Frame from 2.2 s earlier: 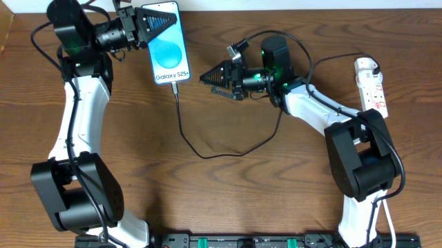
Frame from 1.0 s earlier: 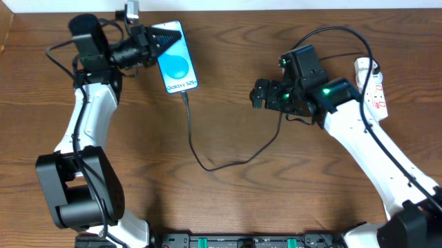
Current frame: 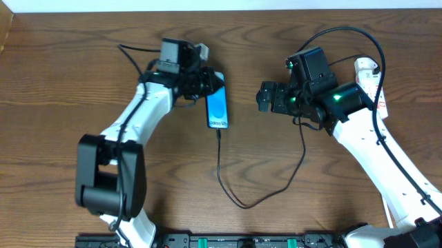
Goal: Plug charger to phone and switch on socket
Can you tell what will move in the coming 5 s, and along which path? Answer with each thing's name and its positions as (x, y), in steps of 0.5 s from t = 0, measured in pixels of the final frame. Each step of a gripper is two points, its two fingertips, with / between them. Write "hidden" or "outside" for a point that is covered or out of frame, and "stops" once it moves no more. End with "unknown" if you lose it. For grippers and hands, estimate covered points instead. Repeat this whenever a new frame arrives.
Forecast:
Galaxy phone with blue screen: (216, 100) (233, 108) (246, 113) (246, 117) (246, 118) (245, 118) (244, 118) (242, 118) (235, 118) stops
black charging cable: (289, 136) (296, 139) (302, 141) stops
robot's left gripper: (223, 85)/(223, 85) (240, 101)/(241, 101) (254, 98)/(255, 97) (252, 104)/(253, 104) (252, 106)/(253, 105) (251, 106)/(251, 106) (248, 106)/(255, 103) (246, 105)/(263, 98) (238, 107)/(258, 98) (234, 107)/(255, 99) (229, 109)/(252, 100)
robot's right gripper: (258, 97)/(291, 103) (268, 100)/(303, 106) (272, 101)/(307, 107) stops

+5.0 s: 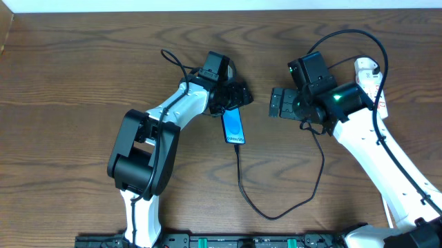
robot's left gripper: (229, 109)/(252, 100) (226, 112)/(249, 103) (224, 114)/(247, 105) (219, 116)/(243, 108) (187, 111)/(215, 105) (182, 104)/(211, 99) stops

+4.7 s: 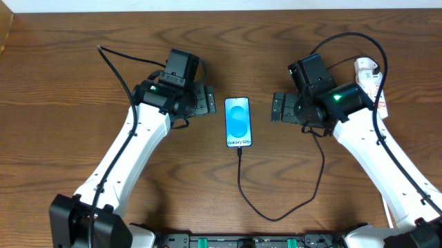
robot's right gripper: (275, 109)/(311, 115) (275, 109)/(311, 115) (275, 109)/(311, 115) (272, 99)/(307, 105) (319, 82)/(349, 97) (364, 68)/(393, 85) (365, 65)/(393, 79) (367, 65)/(396, 77) (358, 69)/(384, 78) (353, 74)/(378, 82) (354, 75)/(379, 84)

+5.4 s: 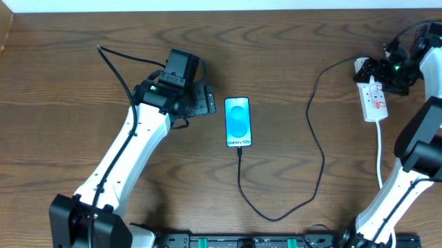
robot's left gripper: (181, 106)/(210, 102) (181, 106)/(210, 102) (181, 106)/(210, 102) (181, 106)/(210, 102) (181, 107)/(210, 102) (175, 104)/(206, 99) (164, 97)/(195, 93) (142, 111)/(172, 108) (128, 128)/(157, 123) (126, 142)/(154, 135) (123, 142)/(155, 138)
robot's right gripper: (357, 77)/(384, 87) (369, 67)/(398, 83) (369, 68)/(397, 87) stops

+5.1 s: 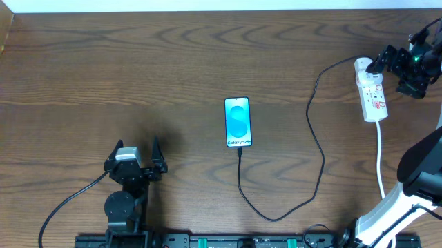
robot's right gripper: (369, 68)/(397, 87) (369, 68)/(397, 87) (369, 68)/(397, 87) (369, 68)/(397, 87) (367, 60)/(396, 77) (338, 49)/(370, 57) (333, 79)/(368, 81) (336, 116)/(372, 117) (337, 133)/(373, 136) (339, 136)/(377, 139) (338, 137)/(378, 137)

